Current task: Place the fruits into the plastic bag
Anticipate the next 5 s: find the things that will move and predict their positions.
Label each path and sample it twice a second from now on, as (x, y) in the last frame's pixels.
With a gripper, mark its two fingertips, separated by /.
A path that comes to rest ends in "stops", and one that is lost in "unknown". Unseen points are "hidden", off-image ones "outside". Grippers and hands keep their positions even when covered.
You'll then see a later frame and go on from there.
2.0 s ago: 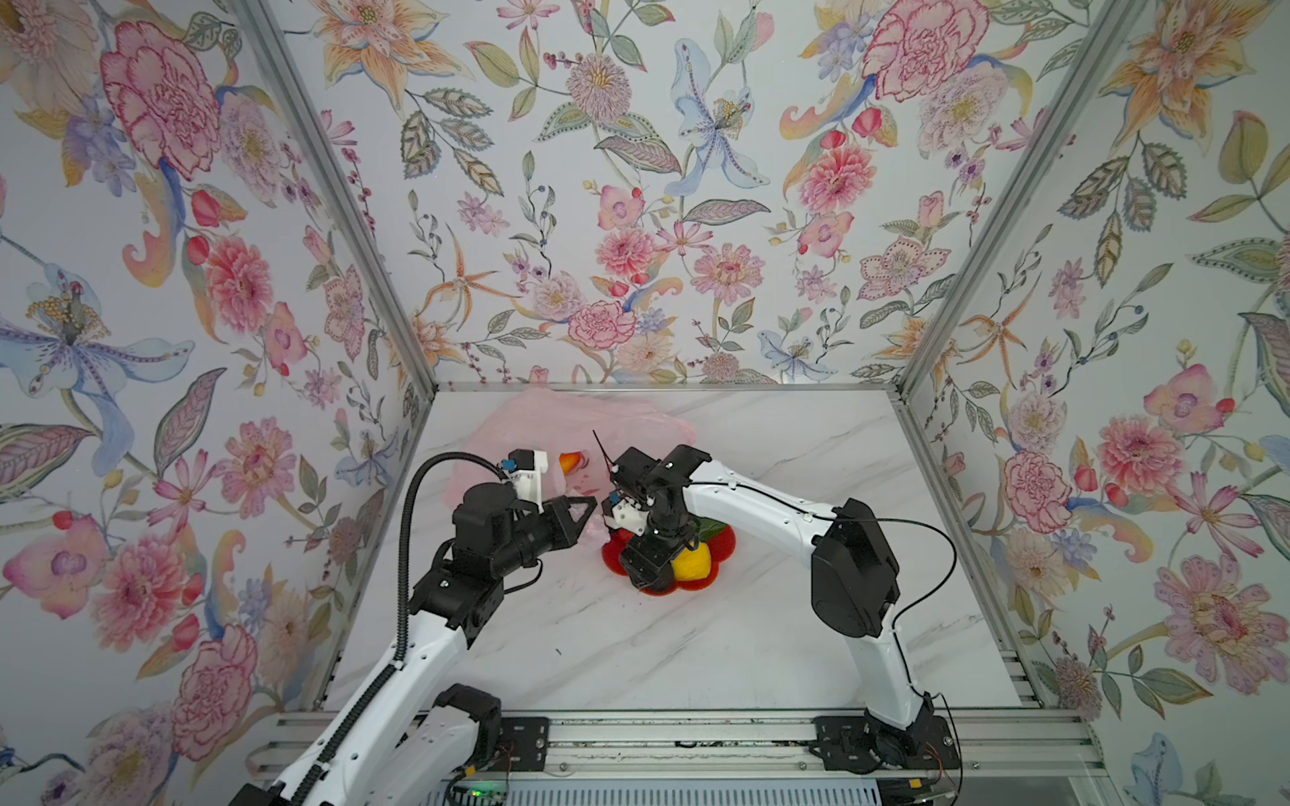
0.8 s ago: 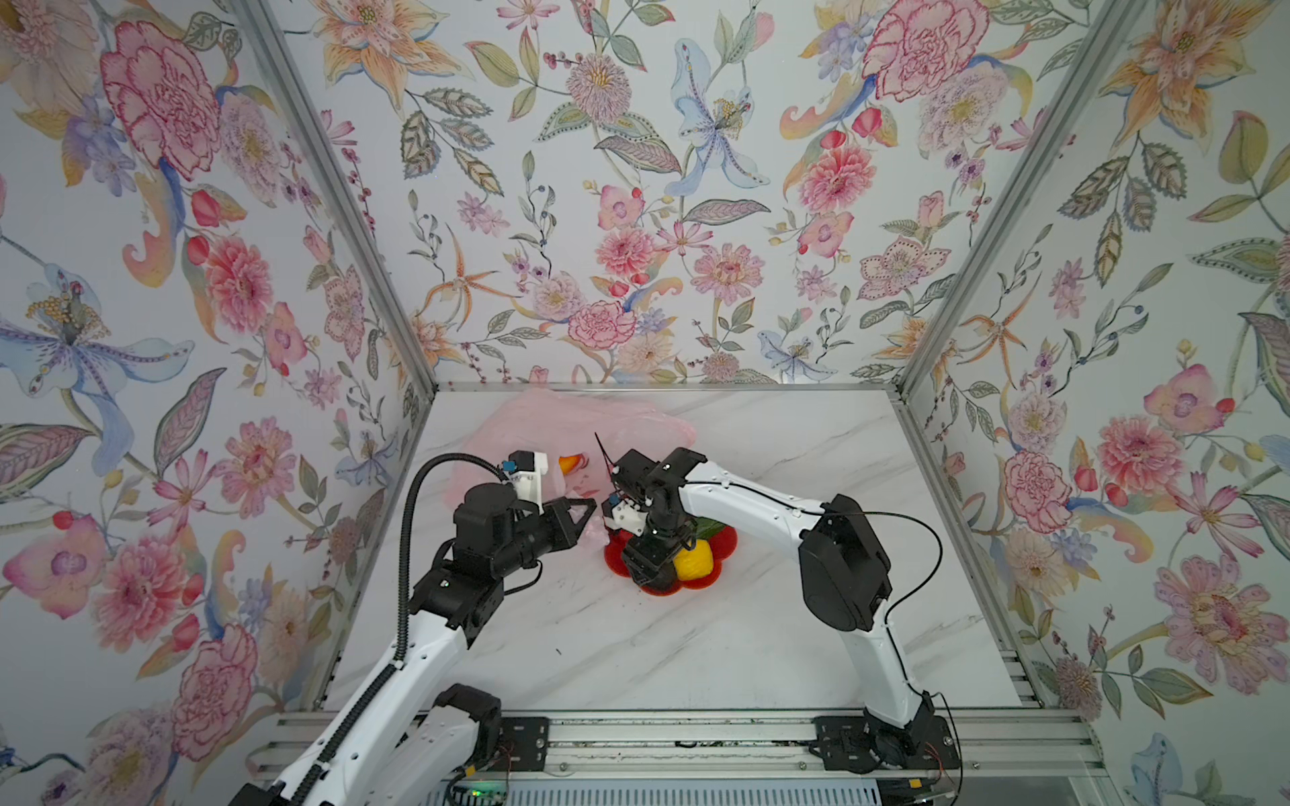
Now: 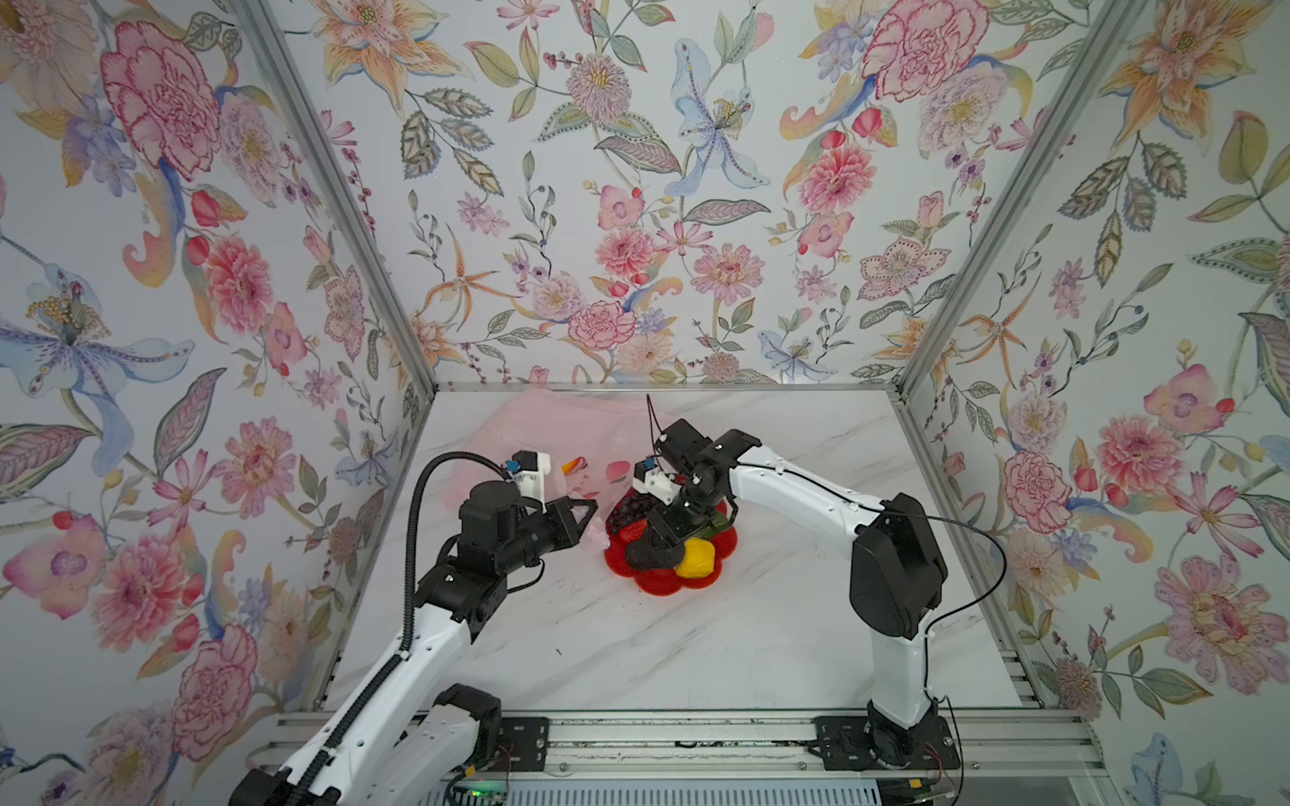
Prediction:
dark round avocado: (661, 548) (677, 506) (638, 468) (592, 476) (581, 466) (583, 461) (579, 462) (572, 463) (570, 463) hidden hidden
robot's right gripper: (651, 549)/(670, 537) (667, 496)/(681, 503) (635, 459)/(643, 475) (584, 465)/(593, 484) (567, 452)/(573, 472) (539, 456)/(547, 478) (528, 469)/(540, 492) (528, 471)/(545, 501) (537, 472)/(556, 499) (567, 448)/(587, 474) (616, 443)/(642, 466)

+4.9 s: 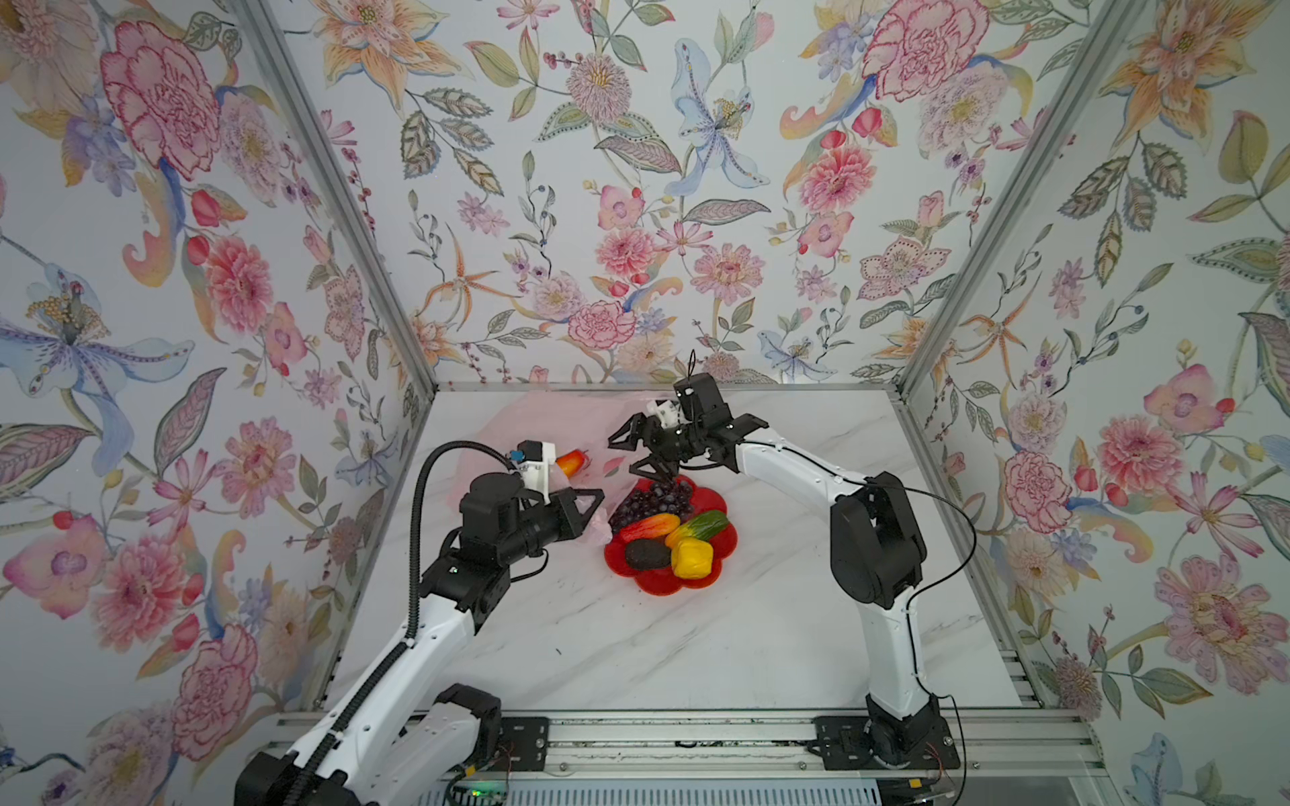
yellow lemon: (691, 558) (691, 558) (691, 558) (691, 558) (691, 558) (691, 558) (691, 558) (691, 559) (689, 558) (682, 539) (669, 516)
pink plastic bag: (577, 449) (601, 449) (603, 451) stops
small red-yellow mango: (570, 461) (629, 453) (641, 459) stops
robot's right gripper: (606, 444)/(629, 468) (657, 464)/(697, 477) (668, 505)/(709, 512) (587, 523)/(611, 532) (641, 498)/(667, 503) (675, 572)/(725, 561) (672, 561)/(720, 551) (668, 561)/(707, 553) (674, 556)/(702, 551) (669, 531)/(695, 534) (670, 493)/(687, 509)

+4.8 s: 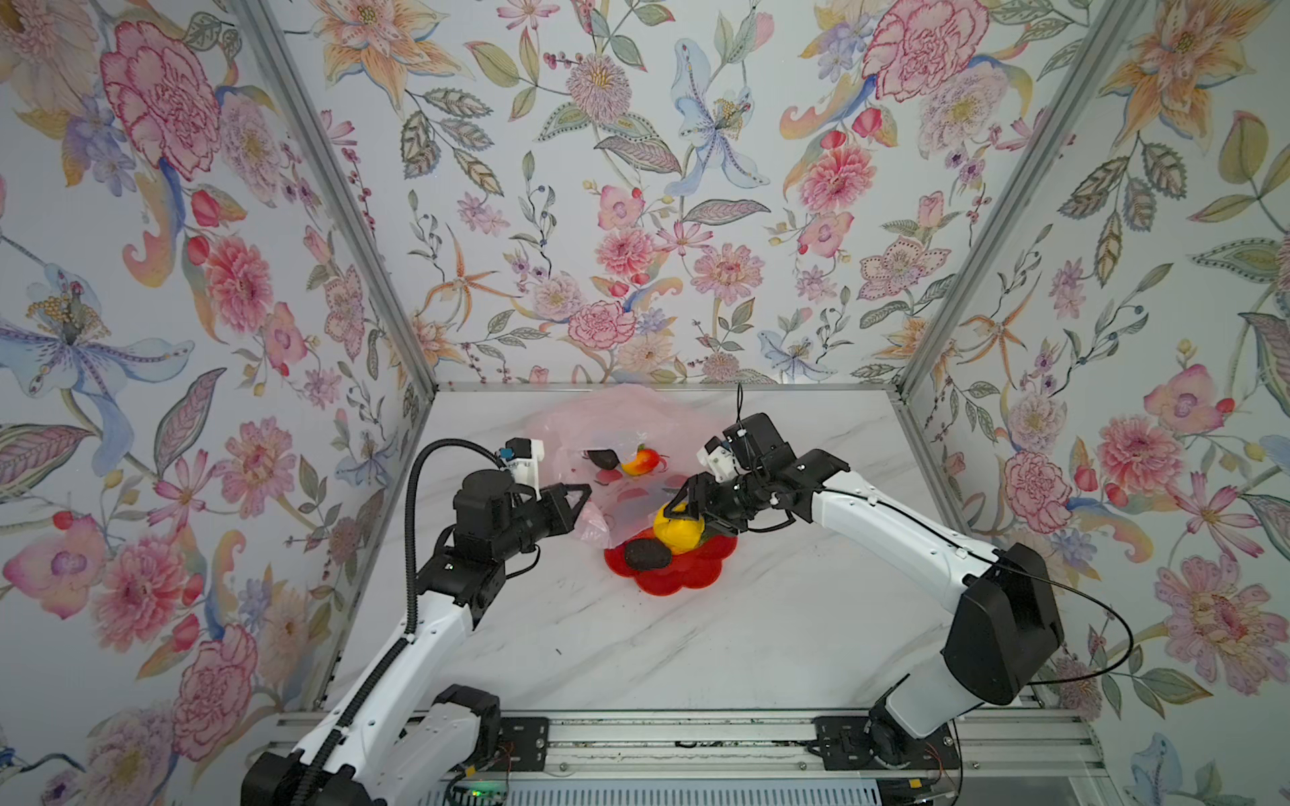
yellow lemon: (679, 528) (657, 502) (634, 476) (613, 453) (598, 453) (591, 474) stops
robot's right gripper: (666, 513)/(689, 524) (656, 475)/(672, 493) (623, 452)/(639, 469) (605, 439)/(622, 455) (583, 423)/(607, 447) (581, 425)/(607, 451) (583, 427)/(611, 451) (595, 442)/(622, 464) (629, 471)/(657, 483) (670, 541)/(714, 526) (687, 574)/(710, 530)

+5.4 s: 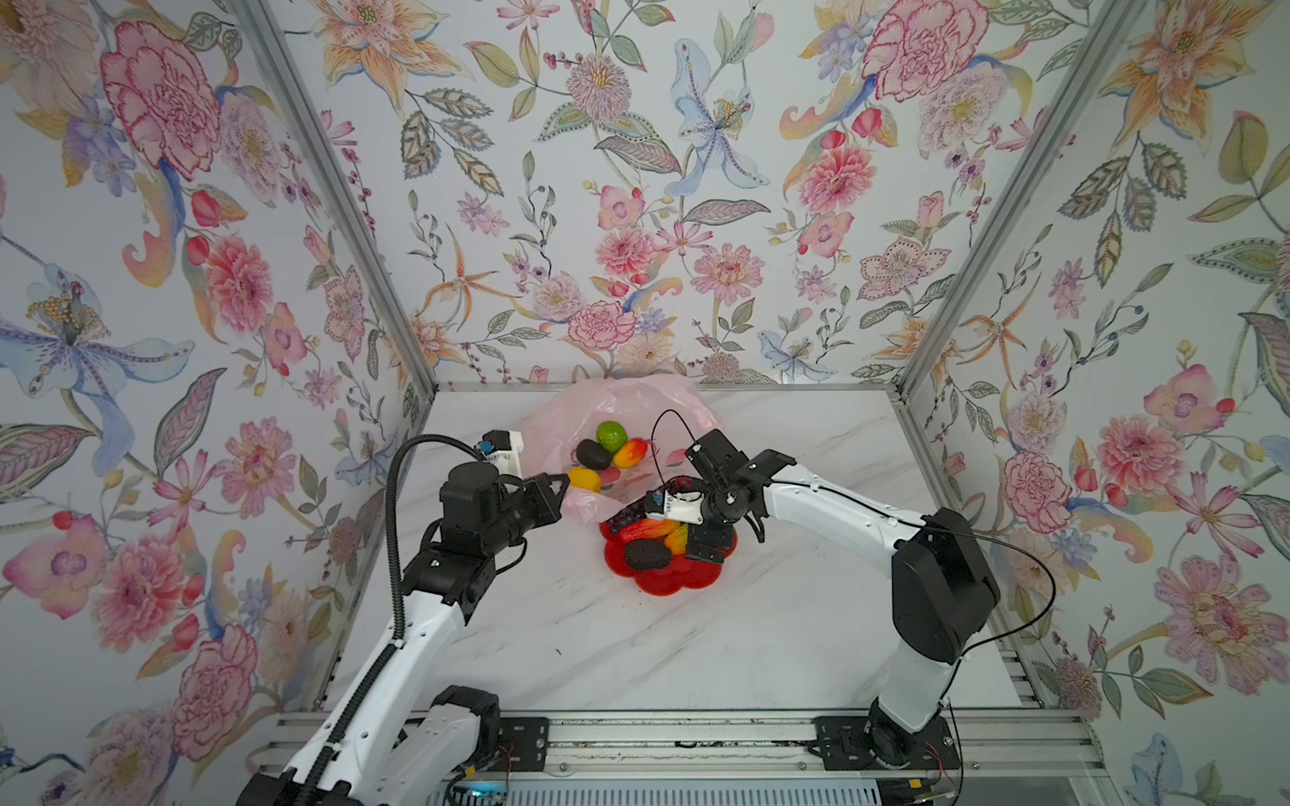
green-orange papaya: (695, 532) (695, 532) (695, 533) (694, 534) (693, 528) (693, 518) (703, 477) (704, 423) (679, 402) (630, 441) (609, 452)
robot's right gripper: (688, 557)/(691, 508) (696, 549)/(694, 502) (701, 556)/(698, 512) (699, 549)/(696, 518) (699, 542)/(697, 522) (704, 528)/(703, 507) (715, 497)/(721, 477) (705, 432)/(715, 423) (678, 402)/(678, 411) (627, 446)/(627, 465) (605, 448)/(604, 469)

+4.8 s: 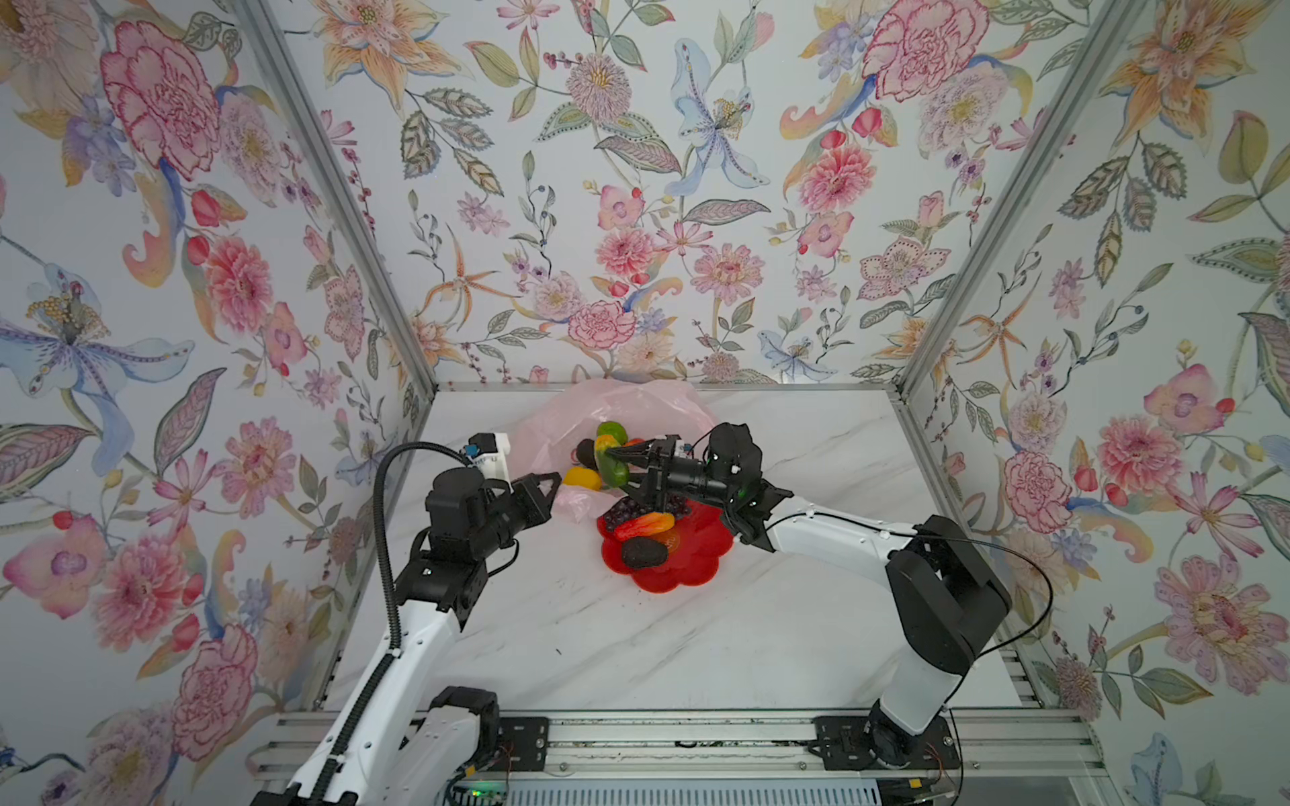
green-orange papaya: (611, 459) (605, 437) (593, 446) (588, 450) (580, 458) stops
robot's right gripper: (607, 453)/(606, 474) (593, 425)/(594, 445) (577, 434)/(580, 453) (575, 441)/(581, 462) (581, 437)/(589, 463) (578, 427)/(587, 455) (583, 422)/(588, 453) (598, 415)/(592, 462) (598, 431)/(606, 460) (645, 531)/(680, 513) (665, 572)/(692, 539)

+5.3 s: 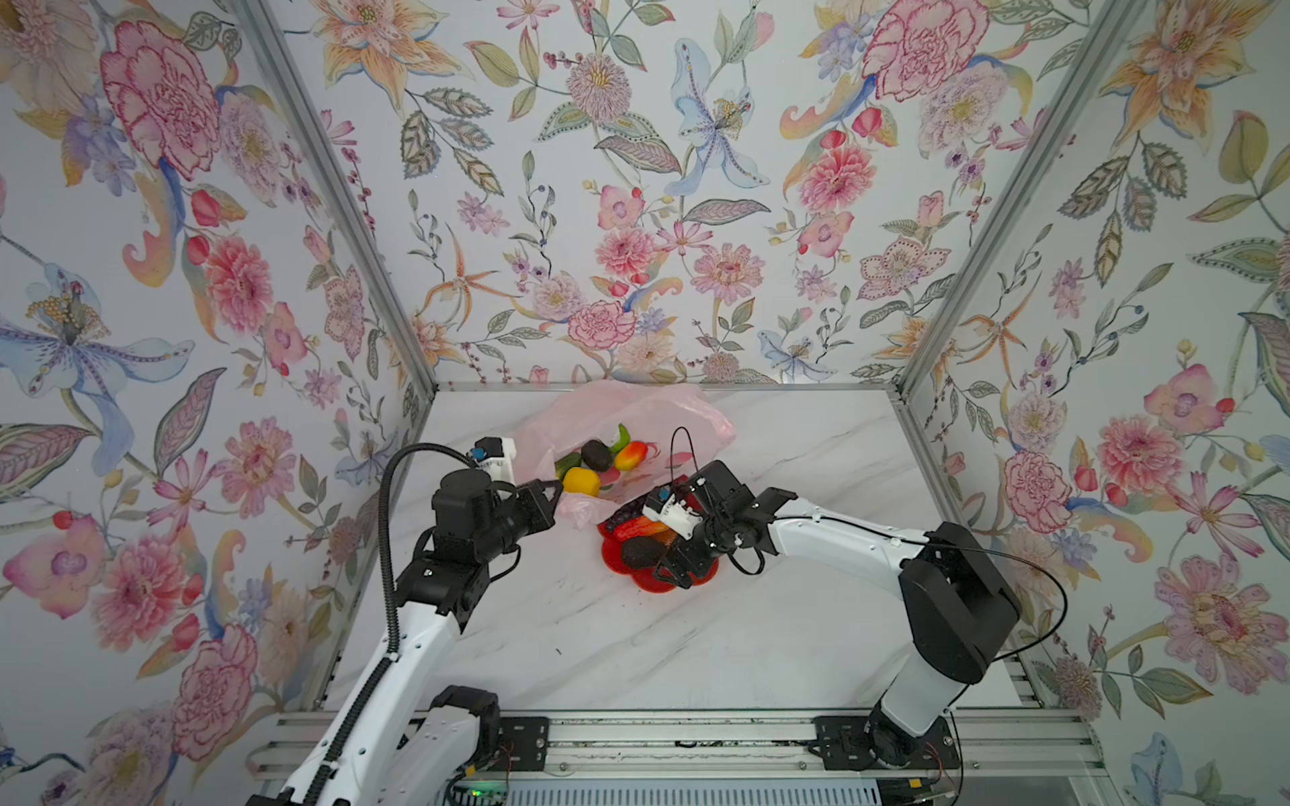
dark oval avocado: (643, 550) (642, 551) (643, 550) (656, 531) (670, 506) (641, 457) (615, 447) (590, 453) (600, 461) stops
robot's left gripper: (562, 485)/(562, 485) (561, 486)/(562, 486) (561, 488)/(562, 488) (561, 486)/(561, 486) (560, 483)/(560, 483) (561, 486)/(561, 486) (562, 479)/(562, 479) (574, 476)/(575, 476) (579, 459)/(579, 459) stops
robot's right gripper: (656, 576)/(678, 543) (642, 570)/(662, 540) (642, 569)/(652, 554) (654, 548)/(666, 538) (666, 520)/(675, 520) (644, 462)/(653, 467) (602, 478)/(617, 486) (580, 461)/(596, 469) (581, 439)/(613, 461) (575, 436)/(608, 456) (573, 428)/(612, 437)

